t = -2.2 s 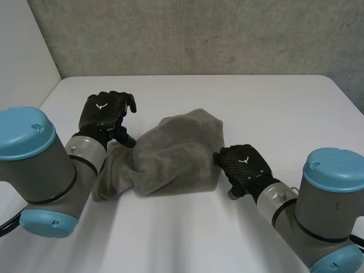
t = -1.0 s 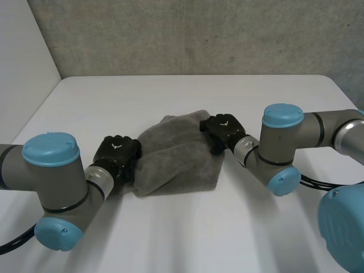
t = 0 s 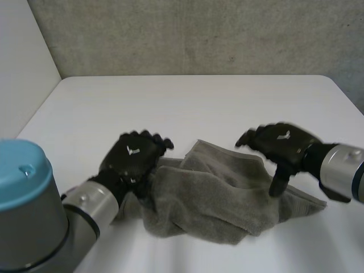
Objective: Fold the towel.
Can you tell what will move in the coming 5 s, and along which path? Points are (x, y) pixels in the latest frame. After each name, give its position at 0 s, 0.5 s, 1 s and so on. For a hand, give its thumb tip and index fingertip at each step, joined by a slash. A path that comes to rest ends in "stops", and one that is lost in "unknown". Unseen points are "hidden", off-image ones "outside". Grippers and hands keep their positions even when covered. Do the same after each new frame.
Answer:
gray towel: (208, 195) (208, 195) (209, 194) (192, 148) (211, 155) (216, 155) (213, 133) (208, 134) (206, 149) (207, 158) (206, 161)
left hand: (151, 209)/(171, 147) (146, 190)/(166, 147) (150, 175)/(166, 155) (114, 73)/(122, 53) (138, 160)/(147, 130) (140, 174)/(147, 154) (132, 115)/(137, 100) (113, 119)/(118, 103) (107, 158)/(114, 139) (115, 177)/(123, 152) (110, 178)/(119, 152)
right hand: (275, 193)/(237, 146) (286, 213)/(260, 164) (292, 185)/(276, 163) (280, 86)/(266, 64) (314, 139)/(296, 113) (328, 144)/(311, 120) (316, 99)/(298, 75) (288, 115)/(267, 93) (281, 166)/(258, 144) (290, 199)/(264, 174) (295, 211)/(269, 186)

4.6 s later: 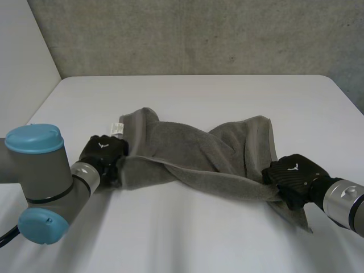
gray towel: (208, 159) (205, 162) (202, 164) (207, 120) (208, 142) (191, 85) (191, 128) (192, 136) (194, 121) (196, 106) (199, 136)
left hand: (117, 181)/(125, 155) (108, 177)/(117, 152) (100, 173)/(109, 149) (69, 94)/(77, 57) (93, 96)/(101, 77) (86, 90)/(93, 67) (97, 146)/(110, 117) (93, 154)/(106, 123) (77, 131)/(89, 102) (62, 108)/(72, 80) (84, 109)/(94, 87)
right hand: (292, 206)/(266, 180) (295, 212)/(270, 187) (299, 219)/(274, 195) (348, 96)/(329, 69) (301, 94)/(282, 75) (289, 94)/(270, 69) (282, 163)/(259, 138) (293, 168)/(271, 142) (317, 130)/(296, 104) (340, 92)/(321, 66) (316, 94)/(296, 77)

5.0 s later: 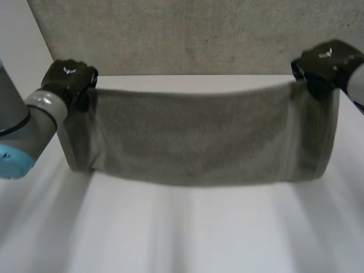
gray towel: (199, 136) (185, 48) (190, 91) (194, 133) (196, 151) (196, 151) (196, 151) (237, 159) (212, 159) (204, 159) (204, 159)
left hand: (84, 109)/(94, 87) (74, 43)/(80, 14) (86, 77)/(93, 51) (99, 111)/(106, 89) (113, 136)/(122, 92) (100, 147)/(106, 99) (113, 156)/(121, 104) (108, 149)/(114, 93) (110, 144)/(116, 87) (119, 140)/(124, 83) (148, 151)/(157, 96)
right hand: (316, 94)/(296, 77) (316, 41)/(301, 9) (306, 79)/(291, 54) (296, 118)/(281, 99) (282, 133)/(266, 94) (296, 162)/(275, 119) (302, 181)/(290, 161) (354, 134)/(343, 112) (209, 161)/(195, 142) (169, 171)/(142, 145) (213, 180)/(187, 145)

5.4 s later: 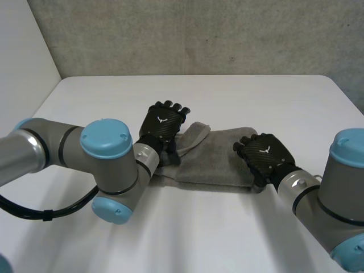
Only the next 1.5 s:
gray towel: (204, 159) (202, 158) (196, 160) (191, 162)
left hand: (176, 162)/(188, 111) (150, 164)/(152, 115) (135, 157)/(136, 104) (121, 150)/(120, 94)
right hand: (258, 189)/(235, 148) (263, 190)/(247, 163) (227, 192)/(201, 162) (190, 193)/(155, 161)

